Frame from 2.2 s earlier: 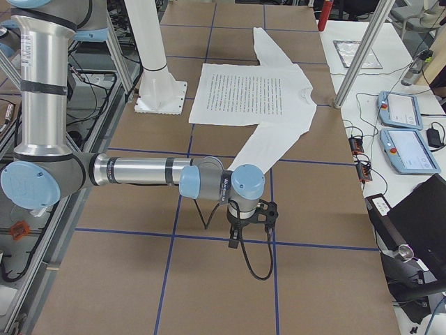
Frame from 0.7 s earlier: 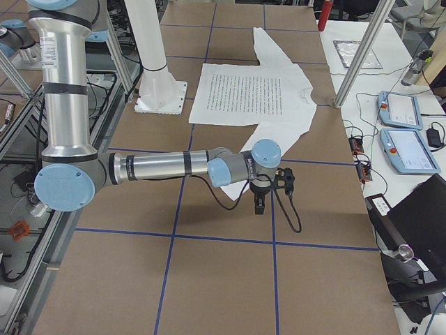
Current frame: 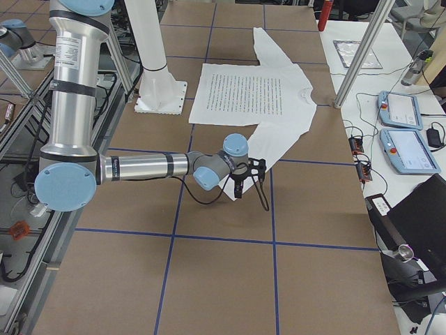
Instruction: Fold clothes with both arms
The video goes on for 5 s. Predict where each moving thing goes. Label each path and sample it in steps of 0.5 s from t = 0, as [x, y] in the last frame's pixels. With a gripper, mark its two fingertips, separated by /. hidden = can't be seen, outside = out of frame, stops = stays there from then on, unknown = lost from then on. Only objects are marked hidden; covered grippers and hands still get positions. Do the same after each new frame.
white printed long-sleeve shirt: [259, 104] [259, 104] [259, 104] [259, 104] [259, 104] [260, 103] [260, 102] [261, 98] [259, 93] stops
robot's right gripper: [242, 177]/[240, 195] [234, 176]/[233, 193] [230, 184]/[228, 201] [228, 188]/[227, 201] [229, 187]/[228, 196] [231, 187]/[231, 188] [245, 165]/[245, 166] [274, 111]/[274, 112] [290, 66]/[290, 67] [285, 45]/[285, 45] [276, 56]/[276, 56]

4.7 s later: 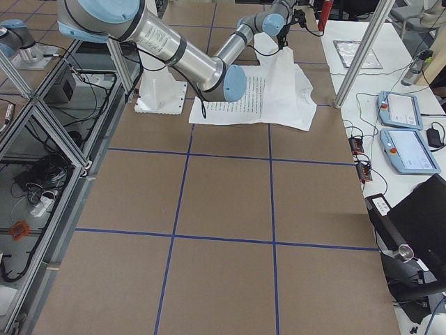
robot's left gripper: outside/[266, 1] outside/[265, 1] outside/[265, 1] outside/[265, 1] outside/[265, 1] outside/[266, 1] outside/[267, 1] outside/[268, 1] outside/[268, 3] [266, 6]/[266, 12] [260, 10]/[263, 16]
robot's right gripper: [280, 49]/[280, 50] [271, 58]/[271, 59] [270, 60]/[270, 60] [270, 56]/[270, 56] [268, 54]/[268, 55] [269, 60]/[269, 61] [268, 58]/[269, 59] [267, 43]/[270, 52] [267, 41]/[269, 53] [273, 63]/[274, 74] [278, 98]/[282, 111]

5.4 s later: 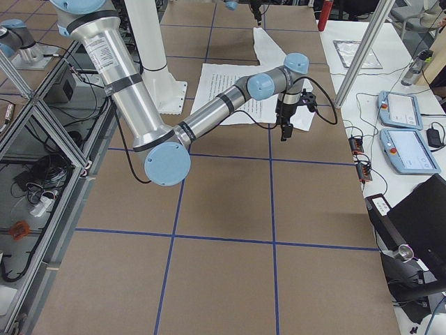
robot's left gripper: [255, 20]/[258, 26] [253, 23]/[256, 29] [255, 24]/[257, 30] [255, 26]/[257, 31] [255, 27]/[257, 31] [255, 28]/[257, 32] [257, 31]/[257, 31] [261, 32]/[261, 32] [277, 30]/[277, 30] [281, 39]/[281, 39] [280, 53]/[280, 53]
robot's right gripper: [278, 125]/[283, 140] [276, 131]/[281, 147] [275, 131]/[280, 147] [275, 131]/[280, 146] [275, 131]/[281, 146] [275, 131]/[280, 146] [276, 131]/[281, 147] [275, 136]/[279, 152] [270, 142]/[274, 159] [267, 147]/[270, 164] [266, 150]/[269, 167]

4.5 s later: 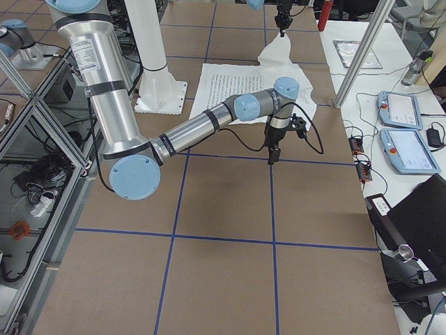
robot's left gripper: [281, 38]/[281, 38] [280, 53]/[281, 53] [271, 70]/[271, 70] [263, 95]/[264, 95] [256, 99]/[263, 102] [254, 94]/[262, 97] [248, 75]/[253, 79] [241, 58]/[242, 63] [236, 52]/[236, 57] stops
robot's right gripper: [267, 147]/[270, 163] [266, 150]/[269, 166] [265, 151]/[268, 168] [265, 152]/[268, 168] [264, 152]/[266, 169] [259, 145]/[262, 161] [240, 121]/[240, 135] [219, 110]/[215, 122] [201, 110]/[197, 121] [196, 111]/[192, 121] [195, 114]/[192, 123]

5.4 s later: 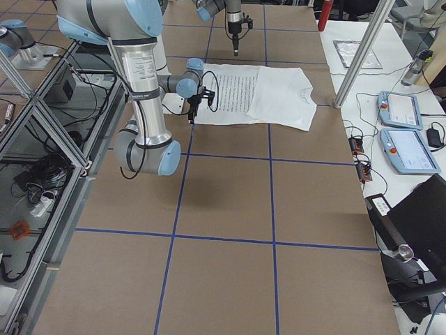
robot's left gripper: [236, 51]/[236, 57] [236, 51]/[236, 56] [236, 51]/[237, 56] [236, 51]/[237, 56] [236, 51]/[237, 56] [231, 54]/[232, 60] [218, 58]/[220, 64] [207, 61]/[209, 67] [206, 63]/[207, 69] stops
robot's right gripper: [195, 116]/[192, 124] [194, 118]/[192, 123] [192, 119]/[191, 124] [192, 120]/[191, 124] [191, 120]/[191, 121] [194, 111]/[194, 111] [199, 107]/[199, 108] stops

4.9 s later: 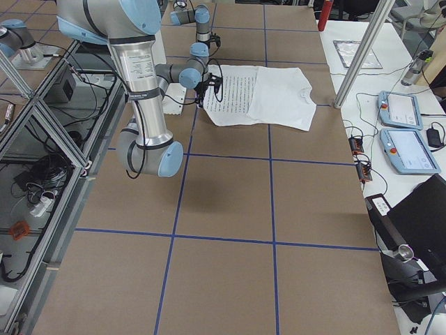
white printed long-sleeve shirt: [257, 96] [257, 96] [257, 96] [256, 95] [250, 95] [244, 94] [242, 94] [246, 94] [250, 94] [255, 93] [259, 93]
robot's left gripper: [205, 65]/[206, 70] [205, 66]/[206, 70] [205, 68]/[205, 69] [203, 67]/[204, 67] [198, 61]/[198, 61] [193, 56]/[193, 56] [182, 49]/[182, 50] [192, 46]/[192, 47] [218, 43]/[218, 44] [239, 39]/[240, 39] [248, 37]/[248, 37]
robot's right gripper: [201, 107]/[201, 107] [202, 107]/[201, 107] [202, 107]/[202, 107] [203, 106]/[203, 106] [202, 107]/[202, 108] [191, 108]/[191, 109] [181, 105]/[181, 106] [197, 99]/[196, 100] [225, 101]/[225, 101] [248, 100]/[248, 100] [264, 96]/[264, 97]

